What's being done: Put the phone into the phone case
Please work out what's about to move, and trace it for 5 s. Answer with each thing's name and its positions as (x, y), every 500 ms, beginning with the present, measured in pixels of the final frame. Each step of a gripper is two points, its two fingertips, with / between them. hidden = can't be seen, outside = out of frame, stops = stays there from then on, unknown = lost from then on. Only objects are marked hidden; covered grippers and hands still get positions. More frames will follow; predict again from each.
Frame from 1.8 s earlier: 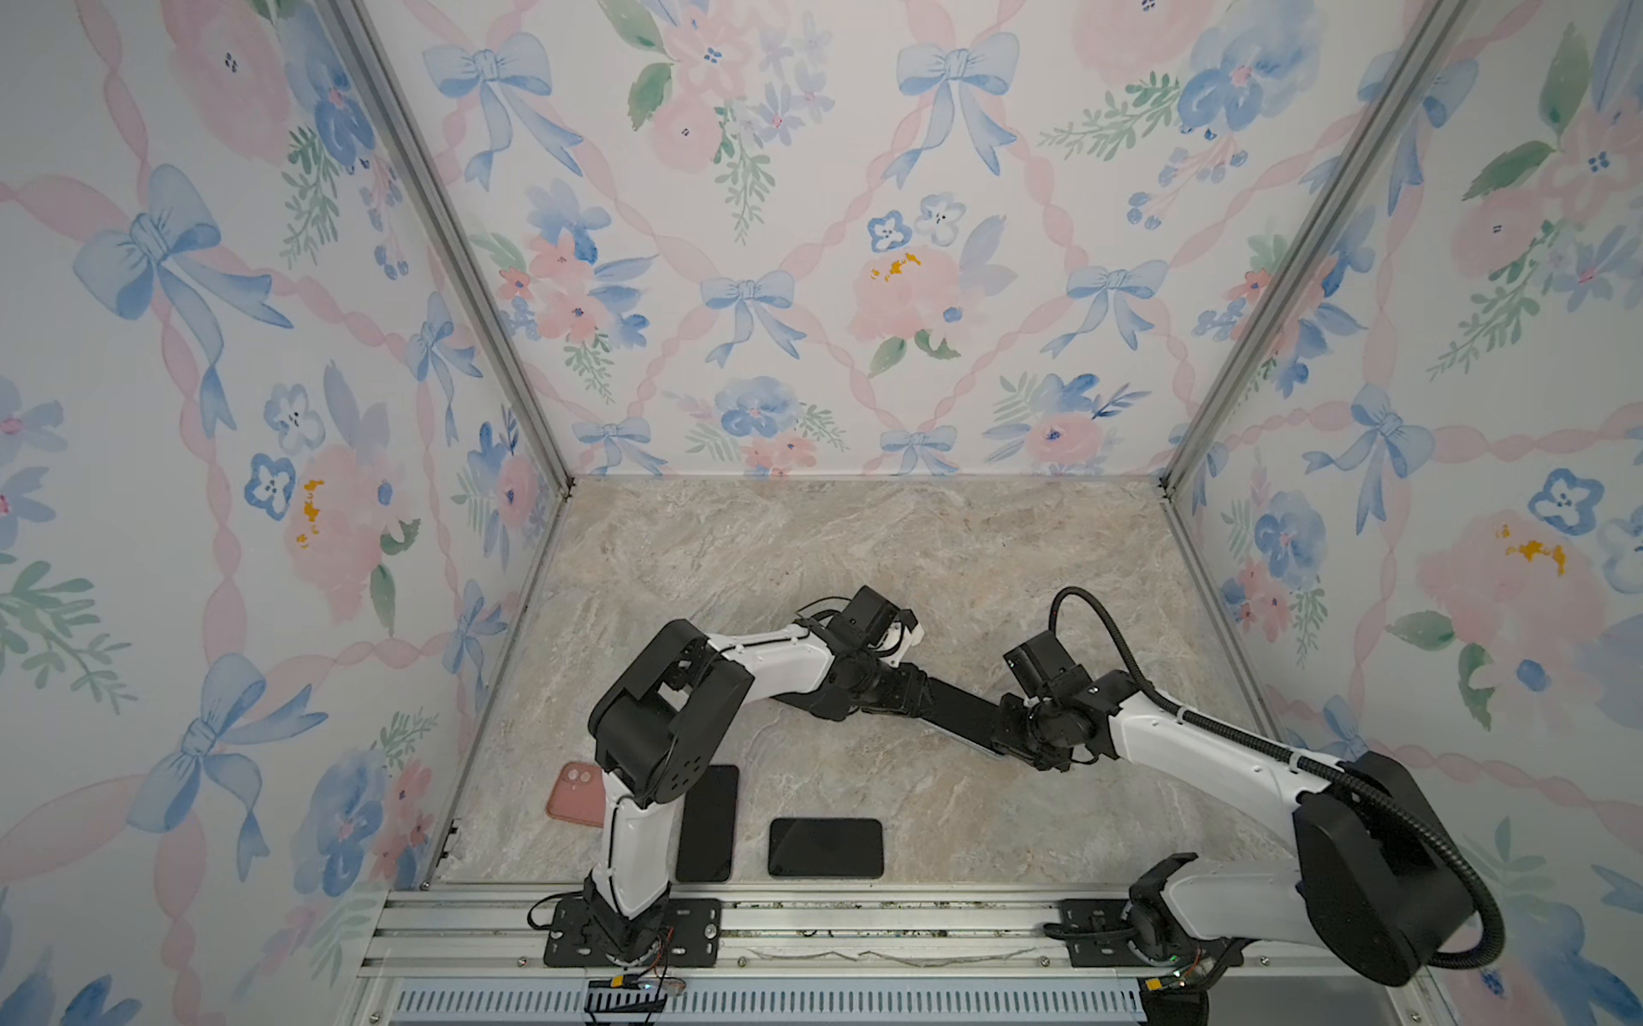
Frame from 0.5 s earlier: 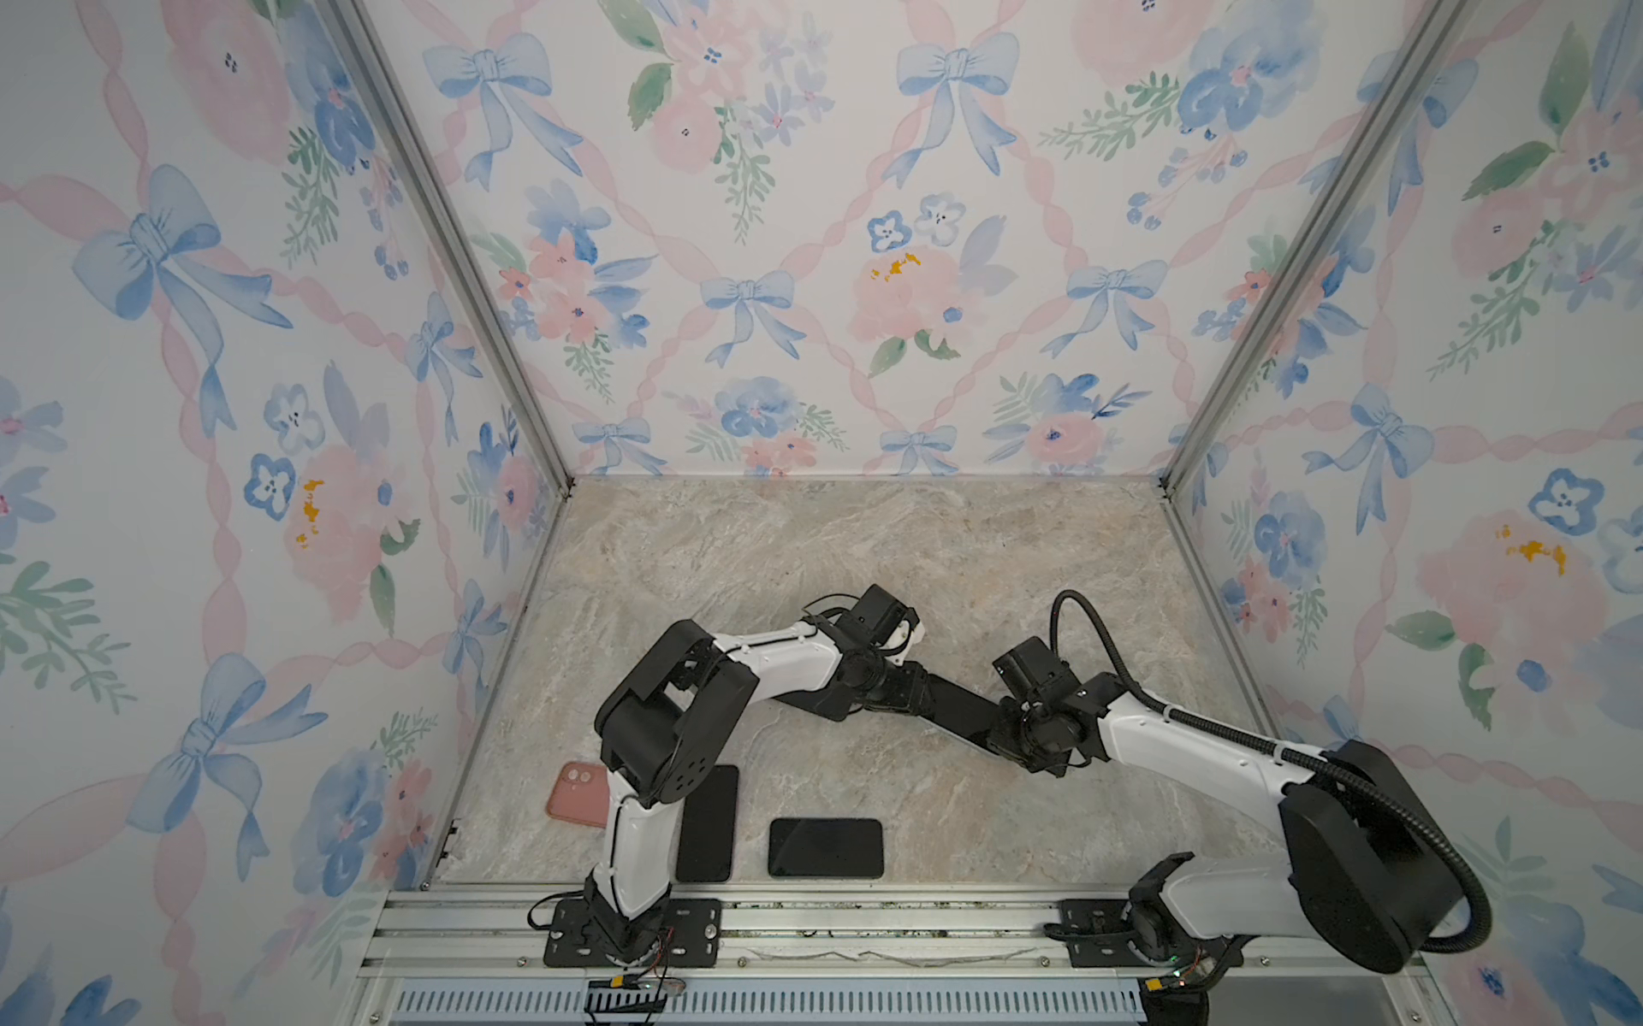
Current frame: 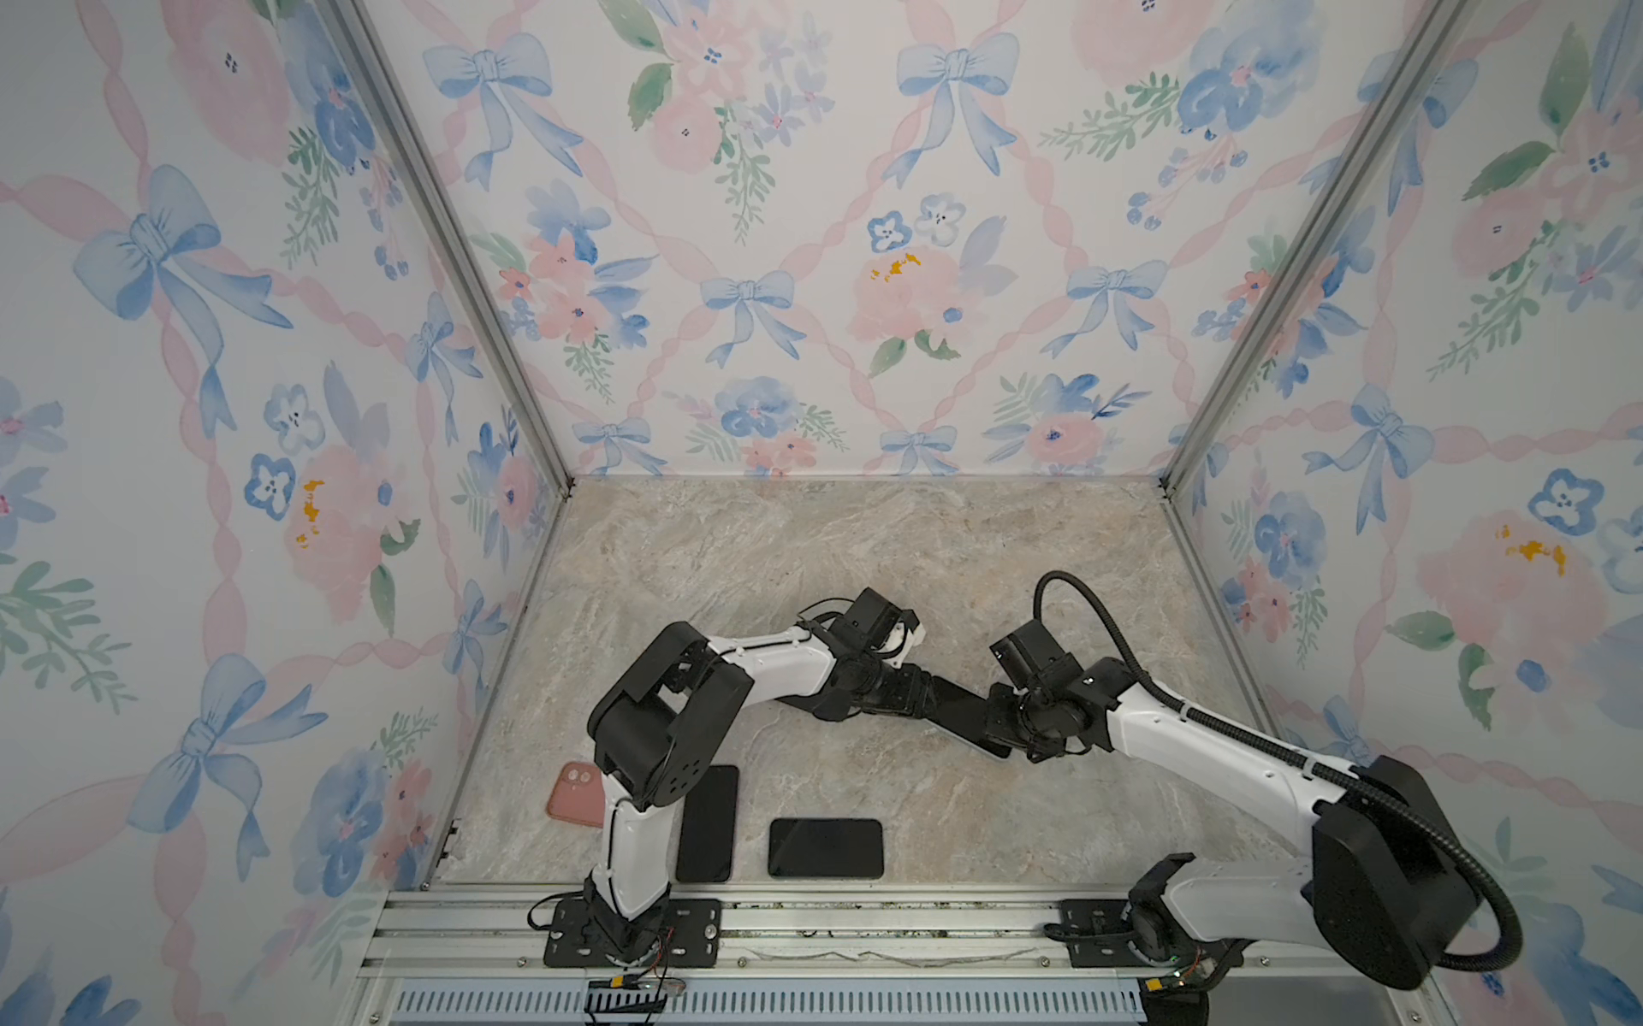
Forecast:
robot's left gripper: (910, 708)/(940, 711) (913, 734)/(946, 738) (932, 729)/(965, 731) (944, 715)/(972, 716) (931, 743)/(955, 742) (942, 756)/(960, 752) stops
robot's right gripper: (989, 726)/(1006, 732) (984, 694)/(1022, 698) (971, 708)/(1005, 711) (971, 726)/(998, 730) (997, 737)/(1017, 743) (999, 756)/(1014, 761) (992, 753)/(1003, 757) stops

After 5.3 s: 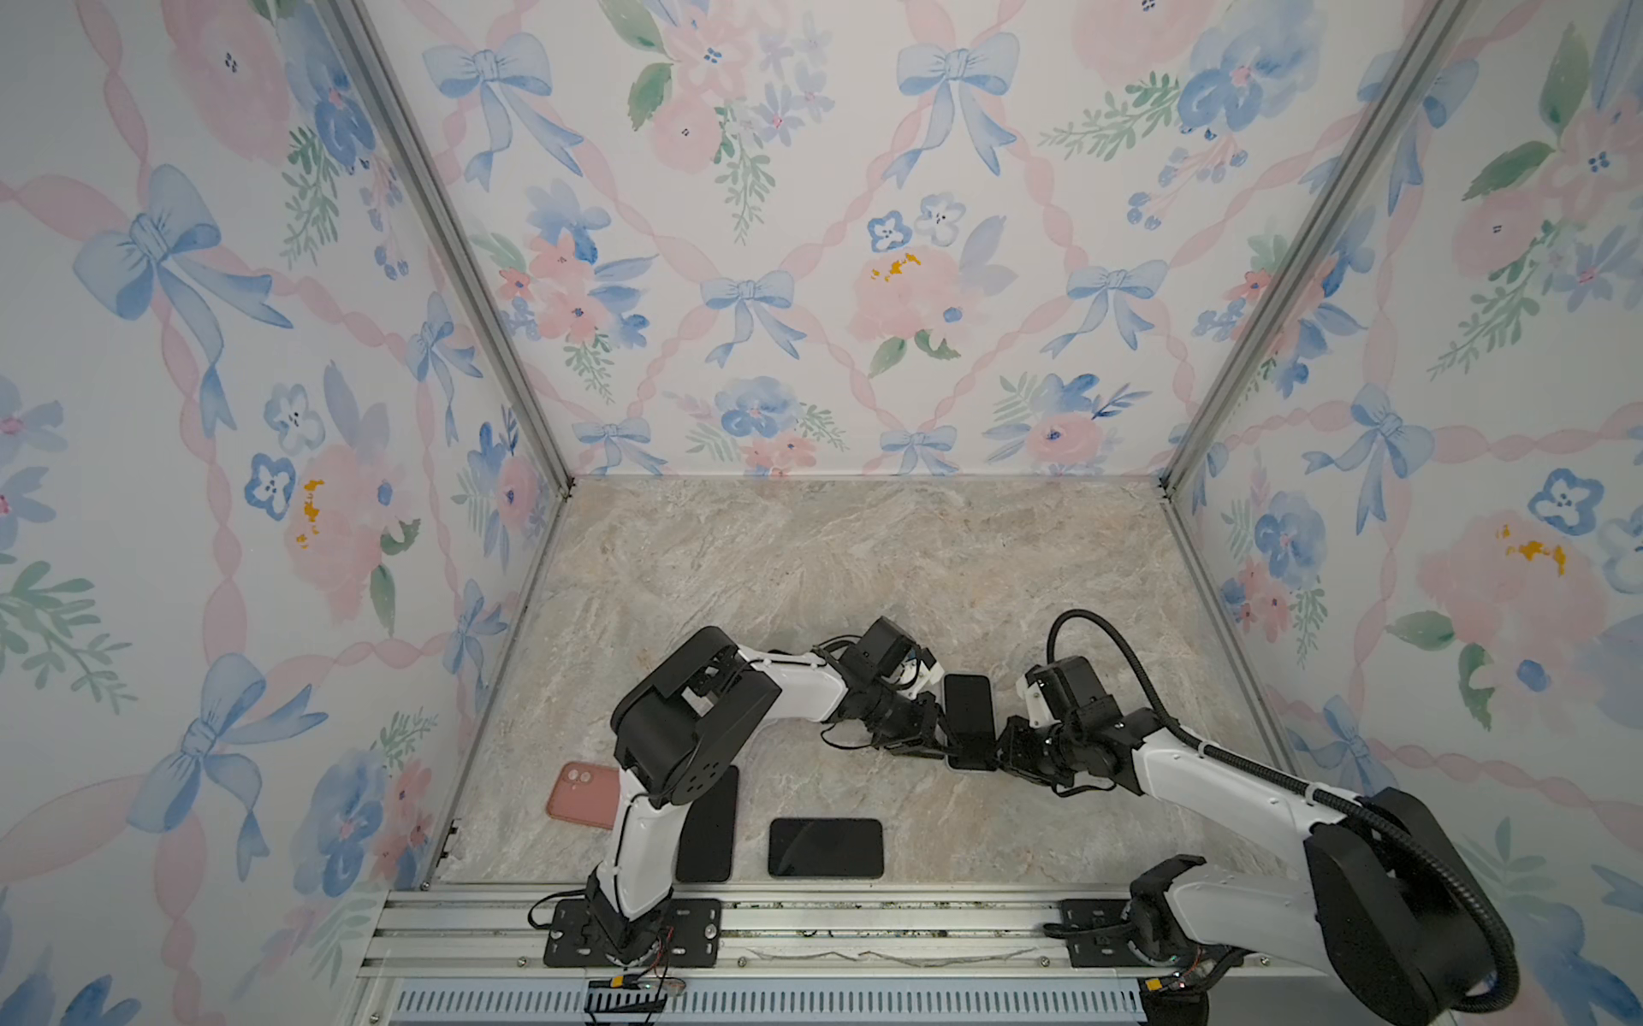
robot's left gripper: (946, 755)/(961, 752) (947, 755)/(962, 752) (945, 703)/(964, 701) (941, 694)/(960, 692) (947, 695)/(963, 693) (948, 695)/(964, 694) (947, 696)/(964, 695) (928, 694)/(948, 694) (899, 703)/(920, 704) stops
robot's right gripper: (986, 757)/(998, 761) (989, 758)/(1001, 762) (1001, 716)/(1017, 723) (988, 691)/(1002, 698) (983, 689)/(996, 696) (986, 688)/(994, 692) (993, 688)/(1000, 691) (989, 698)/(1014, 704) (963, 707)/(1015, 715) (951, 719)/(1013, 727) (945, 727)/(1001, 733)

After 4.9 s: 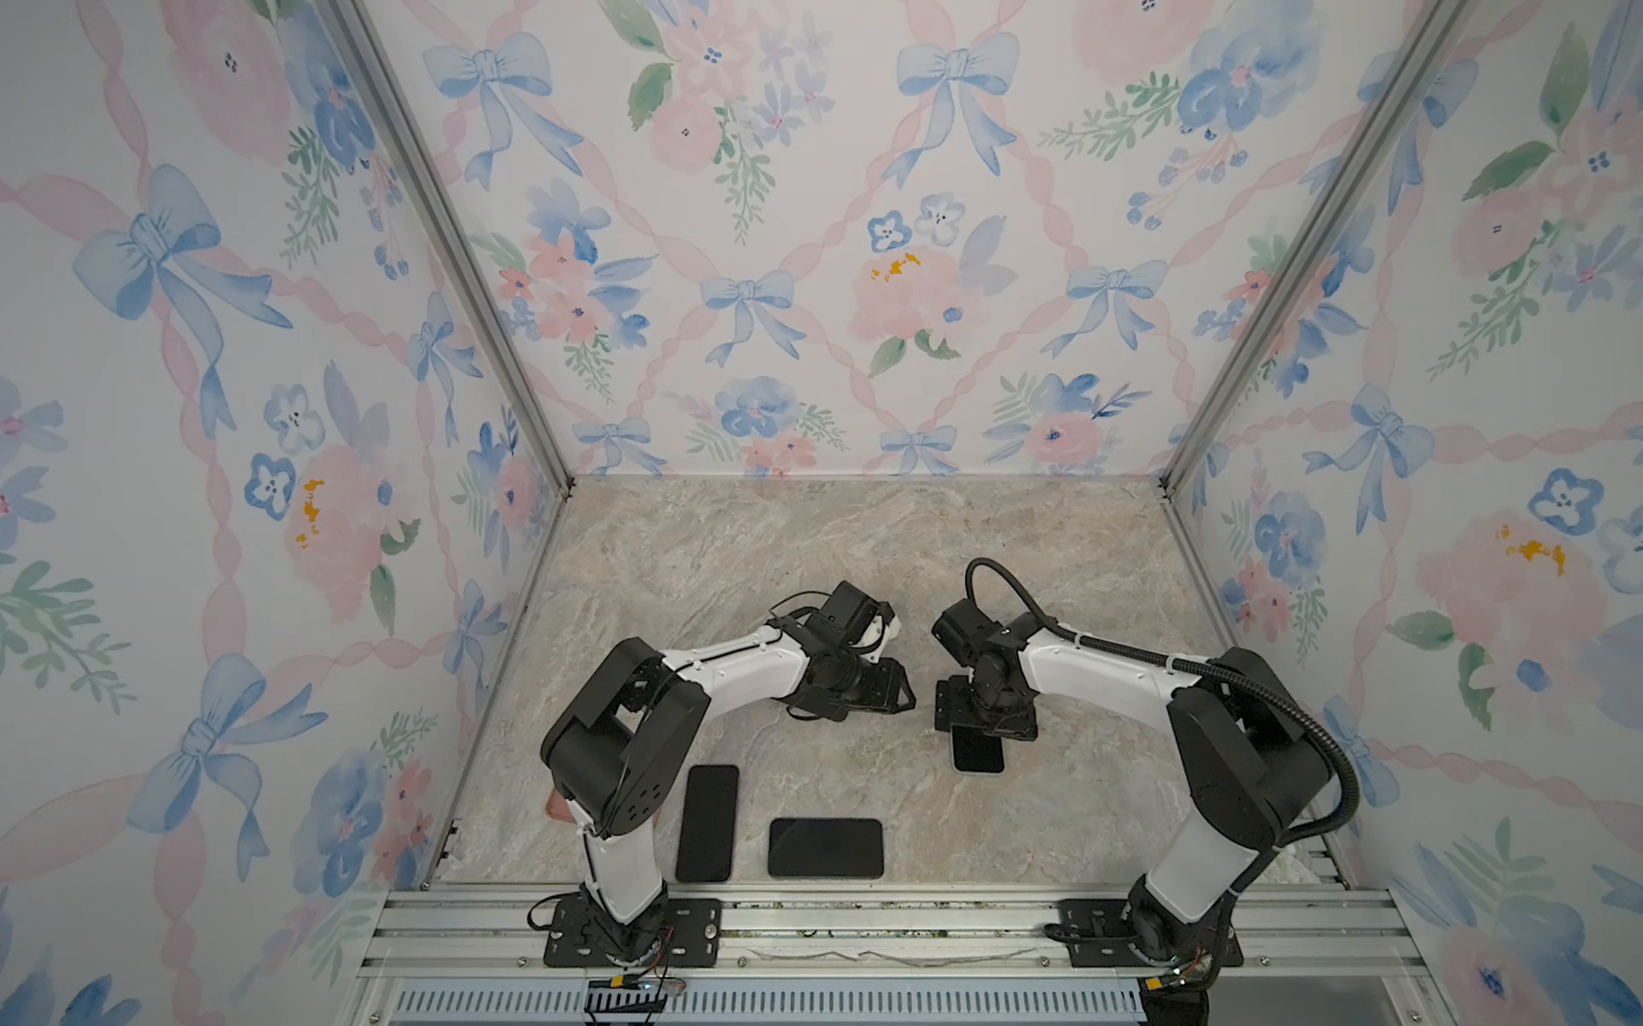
black phone in pale blue case: (976, 723) (976, 723) (976, 723) (985, 703) (1007, 659) (1028, 620) (1045, 605) stops
robot's left gripper: (890, 702)/(914, 704) (886, 702)/(917, 704) (877, 704)/(920, 707) (872, 696)/(924, 701) (874, 692)/(927, 696) (886, 685)/(938, 688) (889, 686)/(940, 689) (889, 686)/(940, 689) (887, 685)/(939, 687) (873, 687)/(924, 689) (830, 695)/(881, 691)
robot's right gripper: (945, 727)/(1004, 733) (948, 729)/(997, 734) (949, 729)/(997, 734) (958, 708)/(1006, 711) (984, 659)/(1032, 664) (1007, 618)/(1052, 623) (1022, 608)/(1067, 612) (1016, 609)/(1059, 612) (1012, 607)/(1063, 611) (1003, 627)/(1054, 624) (902, 751)/(938, 706)

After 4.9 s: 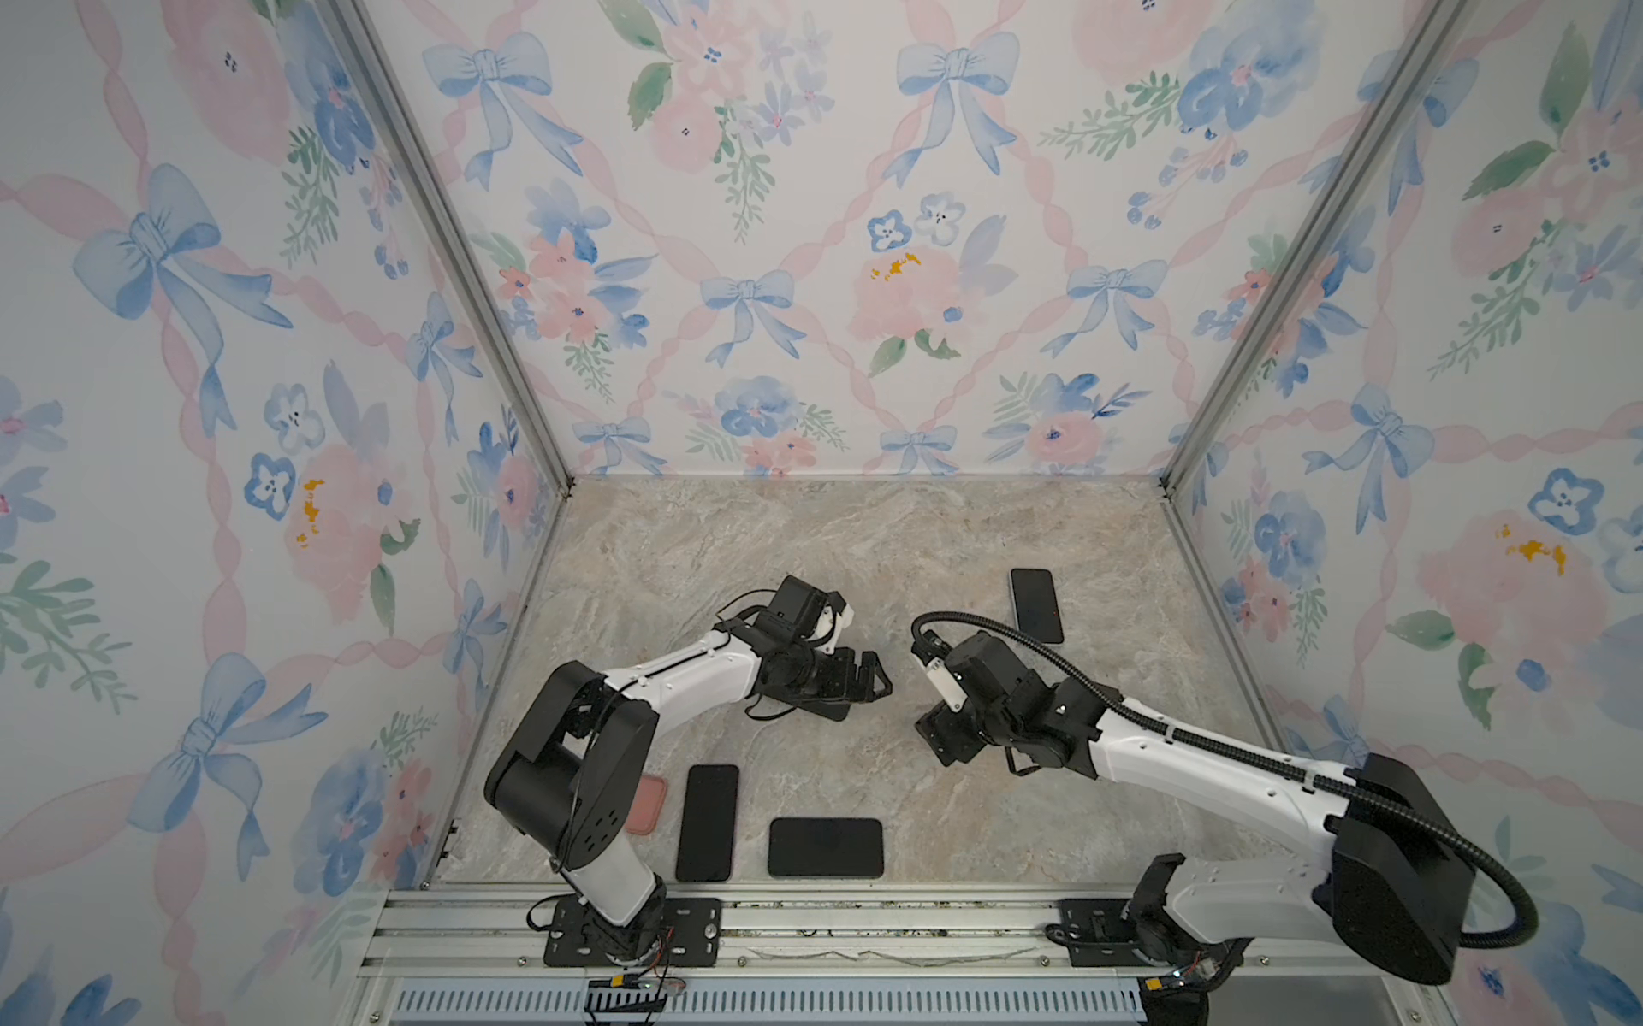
black phone: (824, 846) (824, 846) (824, 846) (825, 845) (831, 838) (848, 811) (868, 782) (878, 772) stops
robot's left gripper: (839, 693)/(890, 690) (796, 695)/(845, 683) (782, 693)/(830, 677) (783, 692)/(830, 676) (783, 692)/(830, 675) (782, 691)/(829, 675) (782, 698)/(828, 681) (792, 729)/(837, 714) stops
robot's right gripper: (919, 726)/(960, 690) (846, 837)/(863, 773) (828, 872)/(839, 801) (820, 880)/(828, 808) (821, 870)/(828, 803) (847, 836)/(858, 780) (877, 804)/(899, 757) (886, 808)/(916, 757) (877, 780)/(892, 715) (885, 794)/(889, 731) (881, 802)/(884, 742)

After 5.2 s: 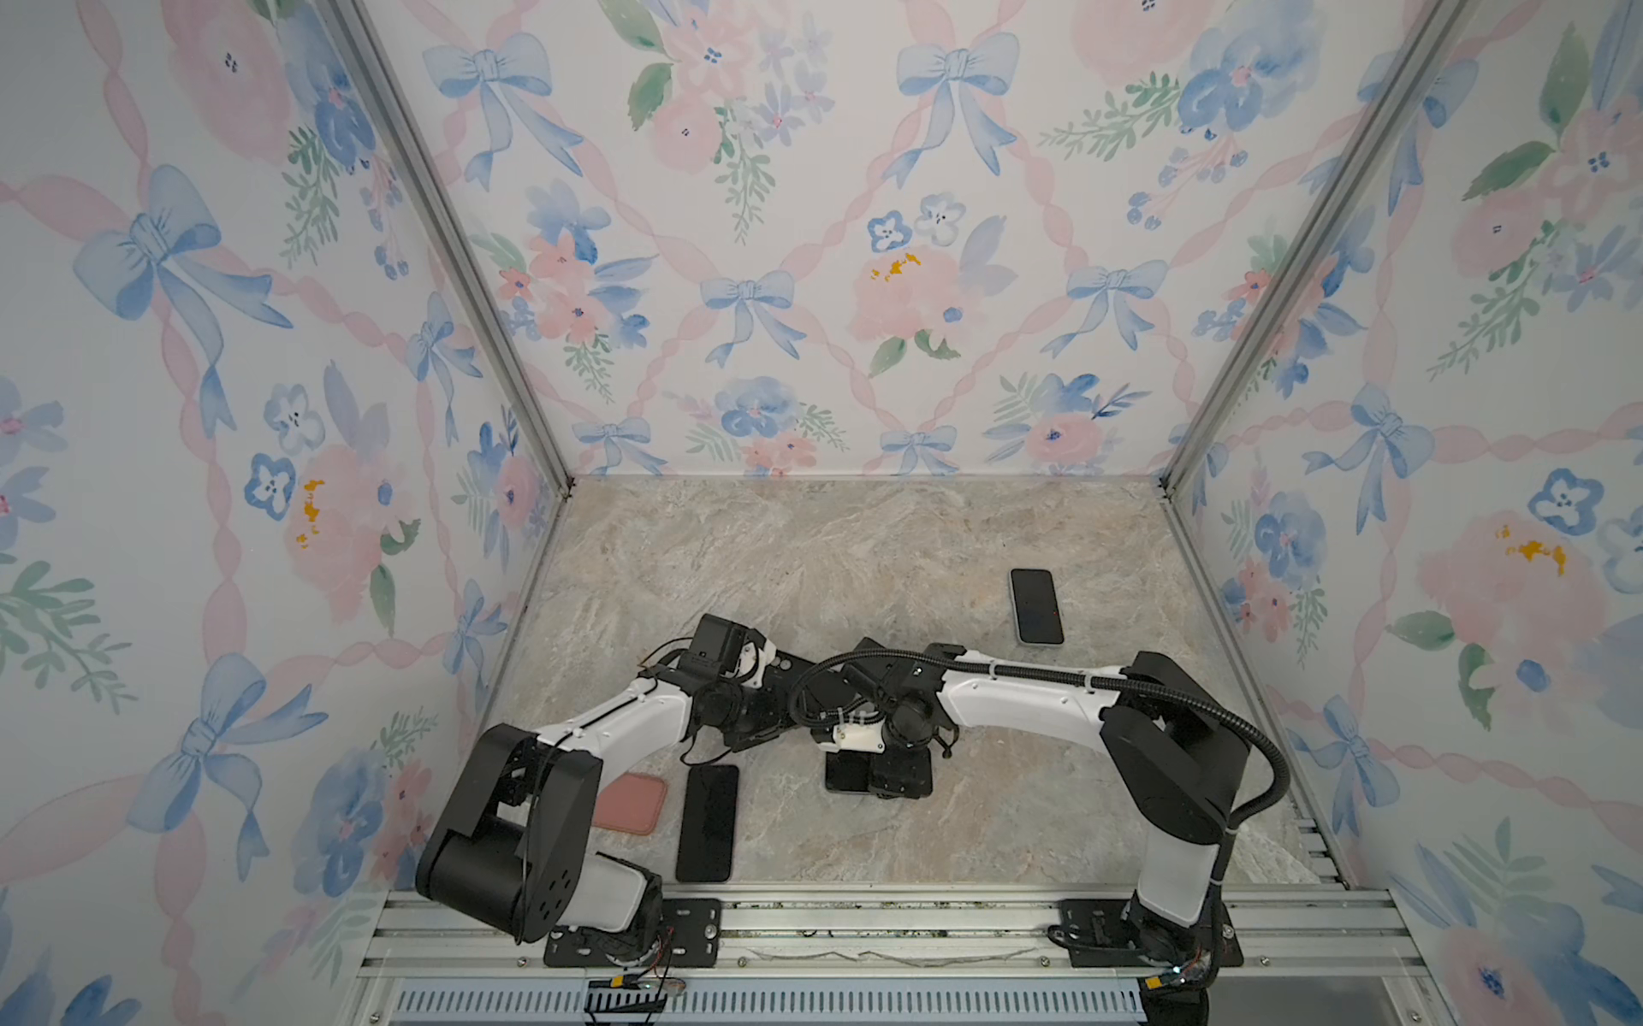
black phone: (878, 769) (877, 766) (875, 764) (874, 763) (878, 753) (883, 744) (884, 741) (886, 739) (886, 736) (886, 734) (889, 697)
robot's left gripper: (781, 733)/(824, 714) (781, 732)/(824, 714) (791, 743)/(828, 725) (809, 747)/(839, 730) (826, 752)/(852, 738) (843, 744)/(860, 735) (846, 733)/(853, 728) (849, 728)/(853, 726) (851, 727)/(853, 726) (850, 719)/(851, 718) (844, 681)/(845, 680)
robot's right gripper: (882, 796)/(885, 743) (880, 792)/(886, 743) (873, 788)/(884, 743) (870, 788)/(885, 745) (880, 776)/(897, 734) (879, 766)/(898, 726) (880, 765)/(899, 725) (879, 766)/(900, 722) (873, 759)/(897, 709) (907, 698)/(945, 674) (948, 664)/(981, 685)

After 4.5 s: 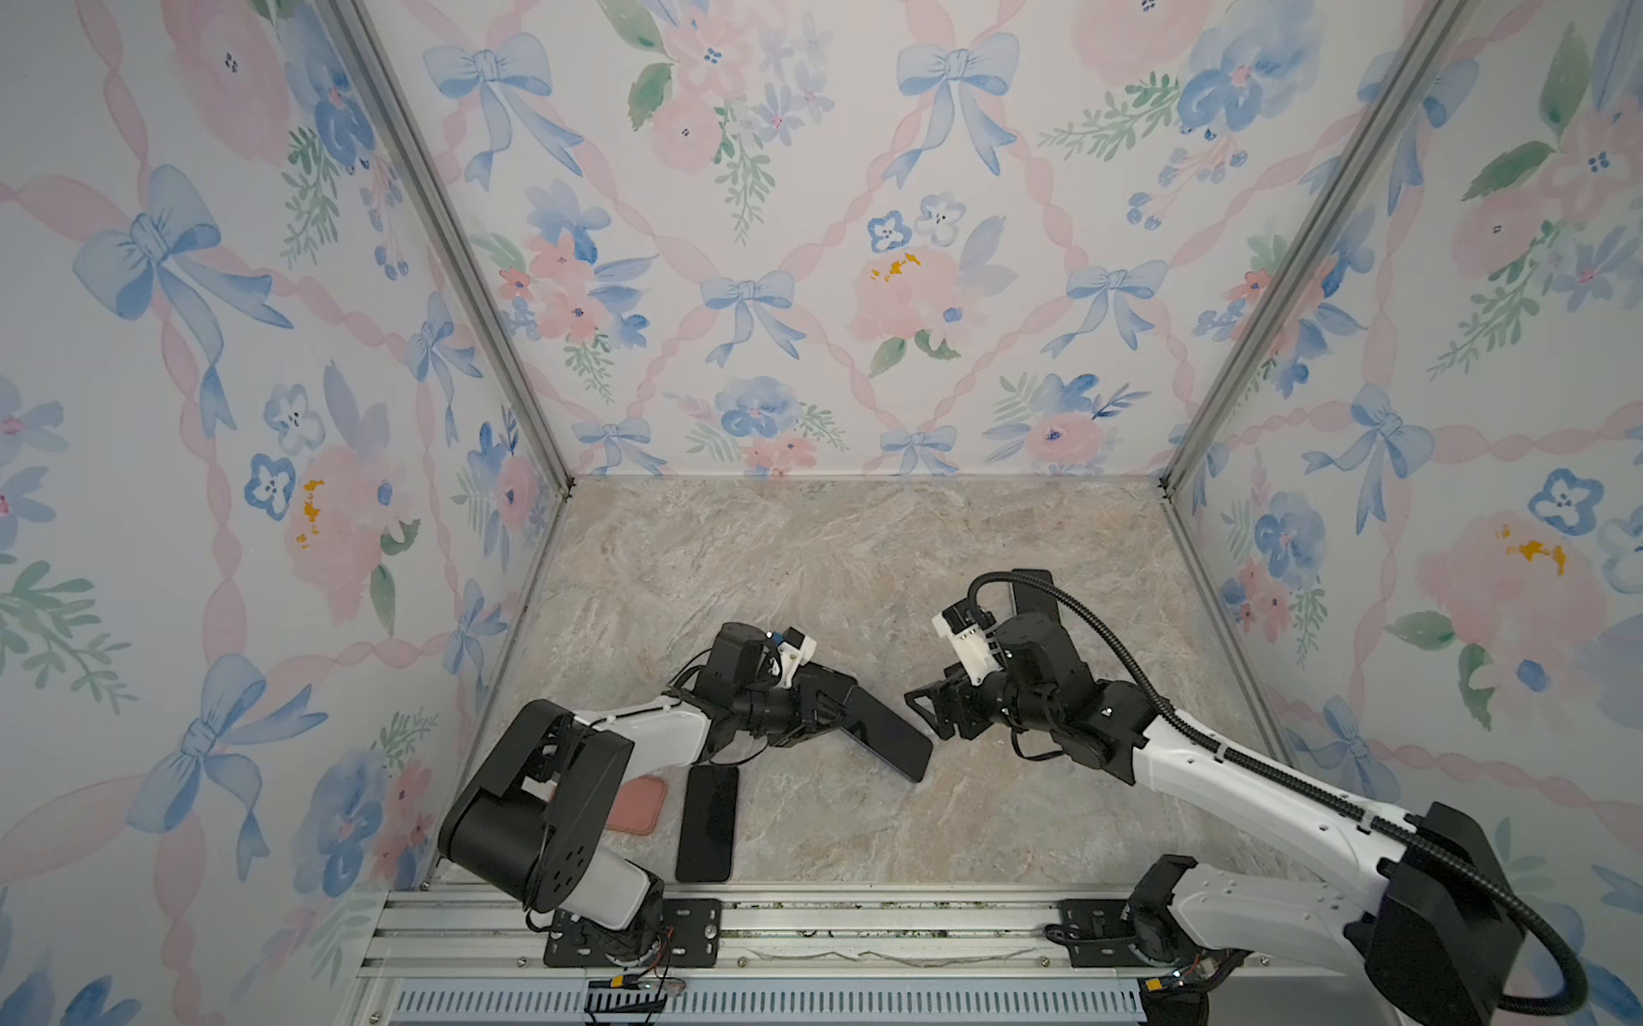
black phone: (886, 734) (889, 697) (892, 663) (898, 649) (897, 650) (896, 652) (901, 663) (906, 675) stops
black phone case: (804, 685) (804, 685) (804, 685) (804, 685) (804, 685) (804, 685) (804, 685) (804, 685) (805, 686) (819, 691) (839, 698)
robot's left gripper: (850, 719)/(851, 718) (844, 681)/(845, 680) (850, 659)/(851, 658) (857, 647)/(857, 646) (858, 645)/(859, 644) (854, 665)/(861, 651) (815, 661)/(833, 642) (746, 649)/(781, 626) (754, 668)/(791, 647) (773, 685)/(810, 667) (789, 697)/(825, 678)
robot's right gripper: (907, 698)/(945, 674) (948, 664)/(981, 685) (941, 664)/(958, 692) (933, 652)/(941, 670) (939, 648)/(942, 657) (940, 648)/(941, 653) (944, 662)/(945, 664) stops

